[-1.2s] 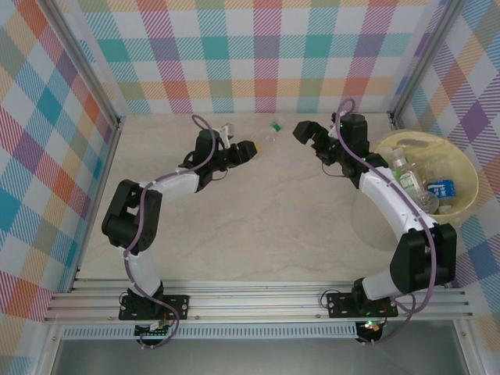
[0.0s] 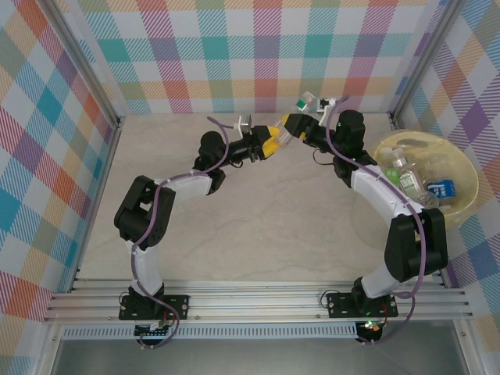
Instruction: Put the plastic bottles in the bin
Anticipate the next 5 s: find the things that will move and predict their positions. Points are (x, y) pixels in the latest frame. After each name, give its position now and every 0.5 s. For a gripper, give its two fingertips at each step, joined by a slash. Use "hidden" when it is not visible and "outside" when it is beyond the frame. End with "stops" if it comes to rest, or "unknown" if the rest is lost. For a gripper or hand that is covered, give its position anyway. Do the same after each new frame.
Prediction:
clear plastic bottle with green neck band: (287, 126) (304, 122) (320, 118) hidden hidden hidden hidden hidden hidden hidden (435, 173)
robot's left gripper: (280, 141)/(279, 133) (283, 140)/(280, 129) (278, 139)/(275, 126) (261, 143)/(269, 133) (255, 148)/(268, 139) (262, 145)/(273, 133) (263, 143)/(274, 130) (262, 144)/(274, 131) (263, 143)/(275, 130) (255, 142)/(270, 131) (197, 144)/(222, 133)
robot's right gripper: (282, 119)/(290, 124) (285, 118)/(292, 121) (305, 119)/(317, 120) (354, 123)/(374, 123) (418, 152)/(442, 152) (429, 175)/(460, 171) (422, 161)/(462, 163) (424, 163)/(448, 169) (421, 165)/(443, 171) (414, 143)/(440, 152) (341, 130)/(362, 130)

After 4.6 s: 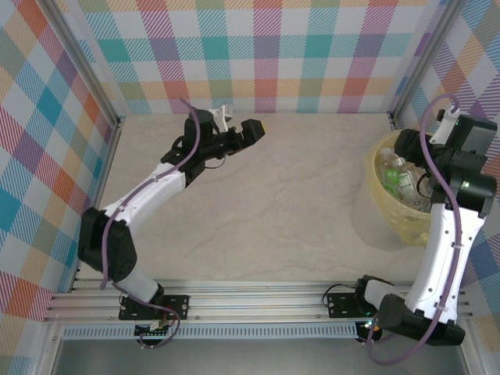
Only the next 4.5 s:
clear plastic bottle with green neck band: hidden (435, 173) (435, 174) (436, 174) (436, 174) (436, 174) (436, 174) (440, 174) (442, 174) (445, 175)
bin with yellow liner: (416, 186) (416, 186) (417, 186) (418, 186) (420, 186) (420, 186) (420, 186) (425, 186) (427, 187) (430, 187)
robot's left gripper: (249, 138)/(265, 129) (177, 150)/(205, 137) (126, 179)/(155, 166) (137, 191)/(165, 183) (152, 188)/(178, 184) stops
robot's right gripper: (405, 138)/(431, 146) (326, 133)/(347, 131) (308, 157)/(331, 156) (311, 161)/(335, 155) (315, 148)/(342, 141) (291, 169)/(314, 156) (300, 179)/(324, 173) (319, 184)/(343, 182) (323, 183)/(348, 181) (326, 182)/(351, 180)

